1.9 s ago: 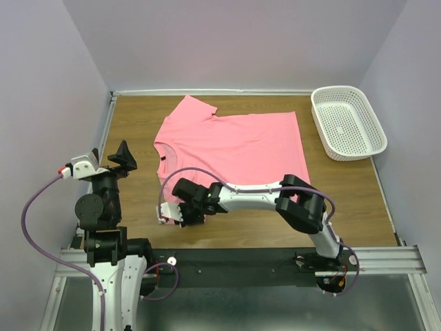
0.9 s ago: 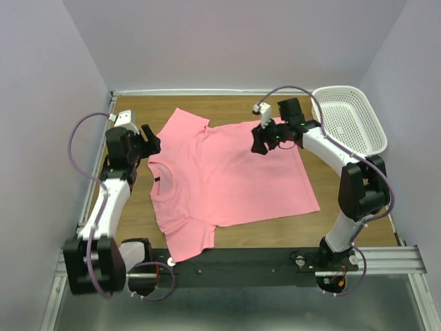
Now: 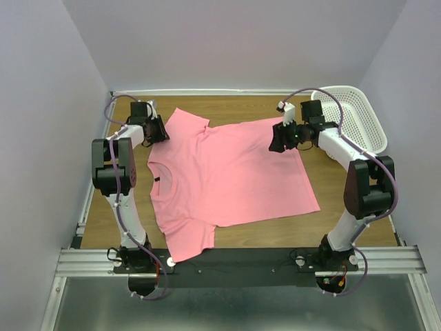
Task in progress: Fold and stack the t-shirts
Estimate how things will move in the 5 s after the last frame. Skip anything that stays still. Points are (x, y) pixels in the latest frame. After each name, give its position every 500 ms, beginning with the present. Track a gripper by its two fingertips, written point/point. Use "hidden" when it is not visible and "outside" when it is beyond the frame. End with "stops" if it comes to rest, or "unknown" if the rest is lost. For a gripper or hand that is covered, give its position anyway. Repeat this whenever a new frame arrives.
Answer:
pink t-shirt: (222, 177) (215, 177) stops
robot's left gripper: (163, 139)/(169, 137) (143, 153)/(149, 149) (131, 116)/(142, 111) (137, 116)/(146, 112) (141, 122)/(149, 119) (143, 123)/(148, 121) (147, 123)/(148, 122) (149, 124)/(149, 124) (146, 110)/(146, 110) stops
robot's right gripper: (269, 148)/(278, 143) (274, 147)/(283, 143) (271, 149)/(278, 144) (269, 152)/(275, 147) (269, 152)/(275, 147) (269, 152)/(275, 147) (269, 153)/(275, 148) (266, 135)/(274, 131) (260, 109)/(268, 110) (256, 110)/(262, 111) (257, 111)/(259, 111)

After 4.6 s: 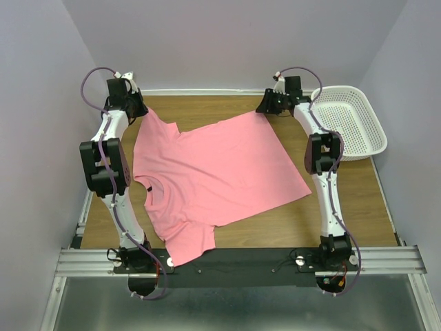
pink t-shirt: (214, 176) (213, 173) (211, 166) (213, 125) (216, 89) (212, 160) (217, 192) (214, 167) stops
robot's left gripper: (147, 109)/(147, 109) (148, 109)/(148, 109) (145, 105)/(145, 105) (129, 56)/(129, 56) (50, 36)/(50, 36) (72, 43)/(72, 43) (152, 100)/(152, 100) (156, 94)/(156, 94) (155, 95)/(155, 95) (155, 98)/(155, 98) (155, 105)/(155, 105)
robot's right gripper: (255, 111)/(261, 111) (257, 111)/(258, 111) (260, 107)/(260, 107) (289, 42)/(289, 42) (379, 7)/(379, 7) (350, 41)/(350, 41) (288, 124)/(288, 124) (280, 116)/(280, 116) (286, 107)/(286, 107) (282, 111)/(282, 111) (284, 112)/(284, 112)

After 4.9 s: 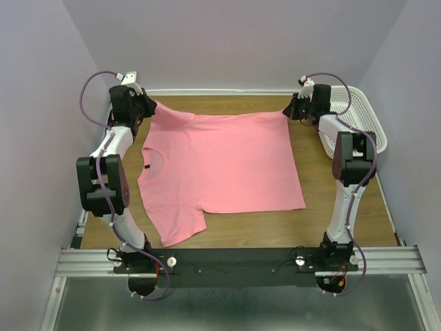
pink t-shirt: (214, 166) (214, 167) (214, 169) (214, 170) (214, 173) (214, 175) stops
robot's left gripper: (155, 103)/(155, 103) (153, 104)/(153, 104) (154, 110)/(154, 110) (153, 113)/(153, 113) (153, 118)/(153, 118) (153, 123)/(153, 123) (154, 132)/(154, 132) (156, 151)/(162, 149) (142, 141)/(157, 139) stops
robot's right gripper: (283, 111)/(283, 111) (288, 114)/(288, 114) (288, 118)/(288, 118) (288, 119)/(288, 119) (288, 126)/(289, 126) (291, 137)/(303, 130) (285, 141)/(295, 135) (284, 140)/(294, 135) (283, 133)/(292, 127) (282, 130)/(290, 127) (284, 131)/(289, 130)

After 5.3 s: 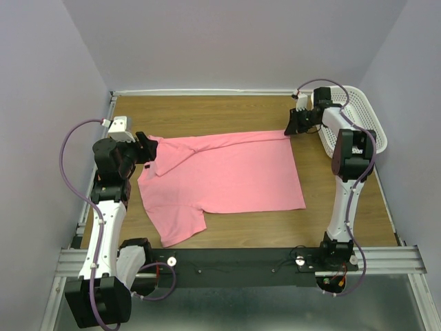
robot's left gripper: (142, 142)/(158, 141) (142, 142)/(157, 141) (142, 142)/(157, 141) (142, 142)/(157, 141) (142, 142)/(157, 141) (142, 143)/(158, 141) (143, 143)/(158, 142) (153, 155)/(163, 152) (164, 152)/(174, 150) (171, 155)/(178, 155) (175, 154)/(175, 154)
robot's right gripper: (285, 133)/(286, 133) (287, 136)/(287, 136) (288, 133)/(291, 132) (286, 130)/(291, 129) (288, 131)/(288, 131) (291, 142)/(291, 142) (296, 146)/(301, 144) (287, 140)/(294, 135) (279, 146)/(285, 142) stops

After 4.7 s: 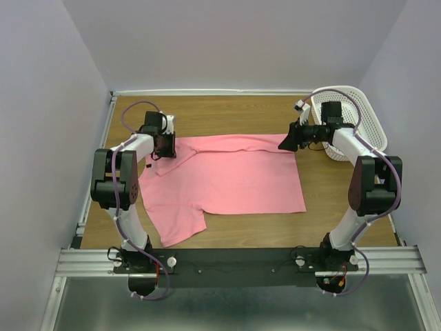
robot's left gripper: (173, 156)/(177, 156) (174, 154)/(174, 154) (194, 174)/(200, 175) (157, 150)/(168, 148) (186, 158)/(194, 157) (200, 161)/(201, 161) (203, 165)/(214, 167) (147, 138)/(157, 133) (145, 141)/(153, 137) (148, 142)/(154, 139) (150, 140)/(150, 140)
robot's right gripper: (278, 147)/(284, 143) (278, 147)/(284, 143) (279, 147)/(284, 143) (283, 140)/(291, 137) (282, 140)/(291, 137) (282, 141)/(291, 139) (282, 141)/(291, 138) (283, 140)/(292, 137) (283, 140)/(292, 137) (283, 140)/(292, 137) (285, 137)/(295, 135)

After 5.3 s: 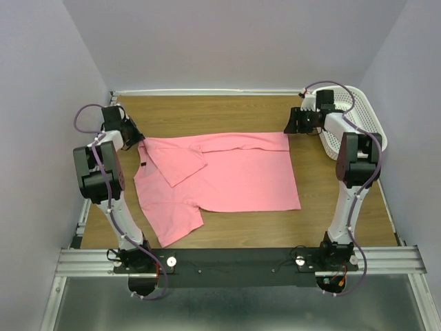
pink t-shirt: (212, 178) (209, 175) (210, 168) (211, 163) (211, 163) (211, 163) (211, 162) (213, 160) (216, 158) stops
robot's left gripper: (144, 137)/(144, 137) (145, 130)/(145, 130) (143, 127)/(143, 127) (137, 123)/(144, 118) (110, 108)/(130, 98) (101, 138)/(127, 132) (102, 147)/(128, 140) (107, 147)/(131, 140) (142, 161)/(155, 155) (176, 161)/(190, 159) (174, 176)/(185, 176)
robot's right gripper: (284, 131)/(293, 131) (284, 134)/(285, 134) (289, 124)/(289, 124) (286, 114)/(293, 114) (262, 160)/(265, 146) (202, 222)/(194, 204) (181, 214)/(180, 208) (183, 192)/(183, 192) (181, 163)/(181, 163) (195, 155)/(199, 150) (241, 141)/(245, 136)

